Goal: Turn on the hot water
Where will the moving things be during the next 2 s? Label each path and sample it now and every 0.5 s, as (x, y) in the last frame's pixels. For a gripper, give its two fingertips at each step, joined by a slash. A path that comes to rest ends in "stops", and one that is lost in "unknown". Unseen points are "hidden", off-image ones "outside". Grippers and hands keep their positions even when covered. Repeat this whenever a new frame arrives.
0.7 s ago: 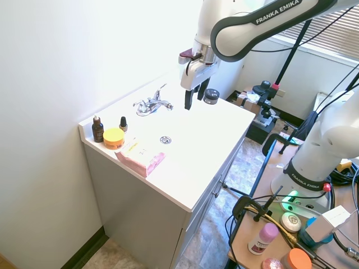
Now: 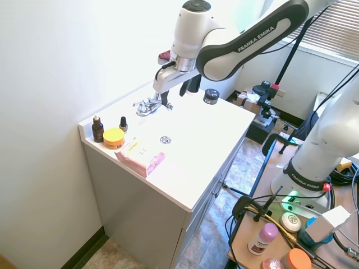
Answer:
robot gripper: (165, 105)/(181, 96) (141, 98)/(160, 90) (133, 101)/(152, 94) (138, 105)/(157, 98) (145, 107)/(165, 102)

